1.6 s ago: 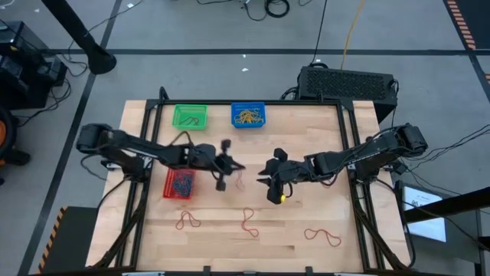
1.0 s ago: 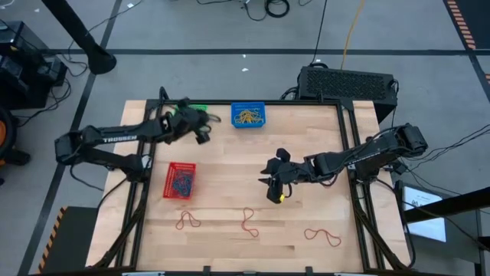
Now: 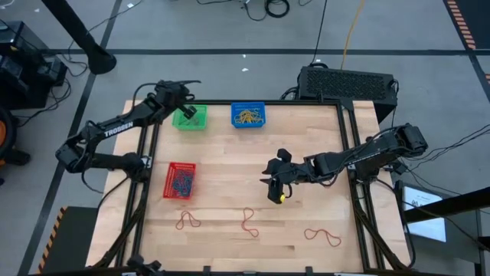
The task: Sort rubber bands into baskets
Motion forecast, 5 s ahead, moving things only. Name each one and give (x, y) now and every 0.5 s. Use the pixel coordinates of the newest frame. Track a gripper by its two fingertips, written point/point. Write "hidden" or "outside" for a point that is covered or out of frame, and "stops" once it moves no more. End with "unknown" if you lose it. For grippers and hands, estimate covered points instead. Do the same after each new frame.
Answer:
robot's left gripper: (185, 94)/(185, 94) (188, 106)/(190, 107) (185, 110)/(191, 116) (215, 139)/(216, 148) (238, 197)/(232, 207) (248, 223)/(241, 232) (245, 225)/(239, 231) (241, 222)/(240, 222) (217, 163)/(217, 163) (191, 123)/(191, 124) (192, 114)/(192, 114)
robot's right gripper: (260, 179)/(262, 173) (260, 179)/(262, 173) (260, 179)/(262, 173) (261, 179)/(262, 173) (260, 179)/(262, 174) (262, 189)/(264, 183) stops

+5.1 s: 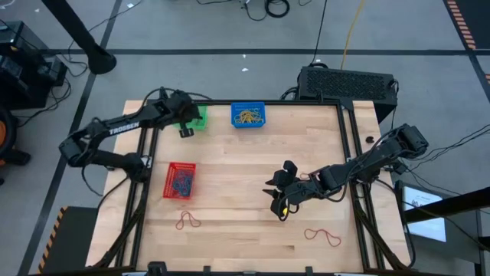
red rubber band: (188, 220) (188, 220) (188, 220) (188, 220) (188, 220) hidden hidden hidden (192, 120) stops
robot's left gripper: (192, 114)/(192, 114) (192, 113)/(193, 117) (197, 124)/(198, 133) (203, 194)/(198, 201) (194, 215)/(189, 223) (191, 212)/(187, 220) (192, 219)/(192, 219) (207, 170)/(207, 170) (195, 116)/(195, 116) (186, 113)/(186, 113) (187, 111)/(188, 117)

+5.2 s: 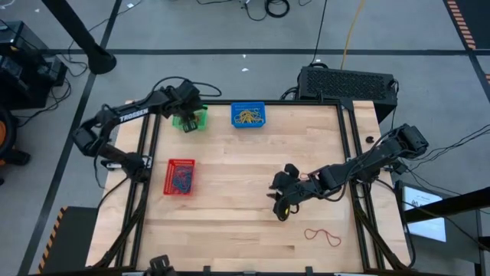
red rubber band: (323, 237) (323, 237) (323, 237) hidden hidden (286, 209) (269, 211) (270, 212) hidden hidden hidden
robot's left gripper: (190, 109)/(192, 116) (222, 149)/(219, 156) (235, 203)/(229, 210) (239, 209)/(234, 215) (240, 209)/(234, 215) (254, 210)/(250, 218) (269, 207)/(265, 215) (270, 202)/(268, 209) (269, 204)/(268, 207) (266, 201)/(266, 201) (228, 147)/(228, 147)
robot's right gripper: (267, 194)/(269, 188) (288, 228)/(289, 223) (318, 234)/(319, 228) (319, 234)/(318, 227) (321, 234)/(321, 233) (294, 210)/(294, 210) (275, 211)/(275, 211) (271, 210)/(271, 210) (271, 210)/(271, 210) (272, 211)/(273, 207) (274, 197)/(276, 191)

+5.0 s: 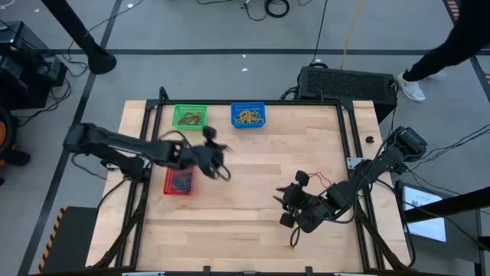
red rubber band: (316, 179) (316, 179) (316, 179) (316, 179) hidden (316, 179) (316, 179) hidden hidden (284, 197) (282, 199)
robot's left gripper: (228, 147)/(228, 147) (190, 109)/(190, 109) (183, 107)/(183, 107) (181, 107)/(183, 114) (208, 124)/(210, 132) (232, 168)/(228, 177) (242, 191)/(237, 200) (260, 196)/(256, 206) (271, 192)/(269, 202) (284, 187)/(279, 206) (284, 189)/(280, 206)
robot's right gripper: (274, 197)/(276, 191) (275, 189)/(277, 184) (275, 191)/(278, 185) (280, 187)/(283, 181) (307, 175)/(309, 170) (321, 176)/(324, 172) (319, 181)/(322, 177) (306, 180)/(306, 180) (285, 192)/(285, 192) (283, 196)/(283, 196) (282, 199)/(282, 199)

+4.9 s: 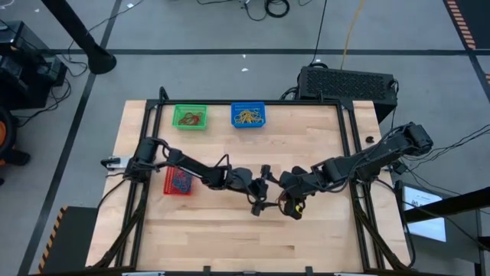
red rubber band: (282, 199) (282, 199) hidden hidden hidden hidden (193, 118) stops
robot's left gripper: (285, 187)/(280, 206) (282, 197)/(282, 198) (267, 181)/(267, 181) (218, 127)/(218, 127) (195, 104)/(195, 104) (188, 115)/(188, 115) (184, 108)/(188, 113) (202, 121)/(204, 129) (204, 143)/(201, 152) (204, 143)/(204, 151) (203, 138)/(204, 147)
robot's right gripper: (282, 199)/(282, 199) (281, 200)/(282, 199) (287, 200)/(289, 193) (279, 194)/(281, 185) (278, 191)/(280, 183) (278, 193)/(280, 184) (278, 192)/(281, 184) (276, 189)/(279, 181) (288, 158)/(290, 151) (298, 157)/(299, 154) (300, 161)/(300, 161)

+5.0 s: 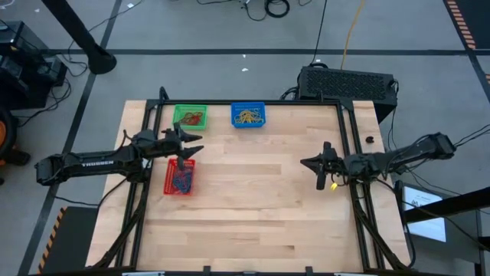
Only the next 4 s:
robot's left gripper: (203, 138)/(204, 147) (202, 140)/(202, 150) (199, 127)/(201, 135) stops

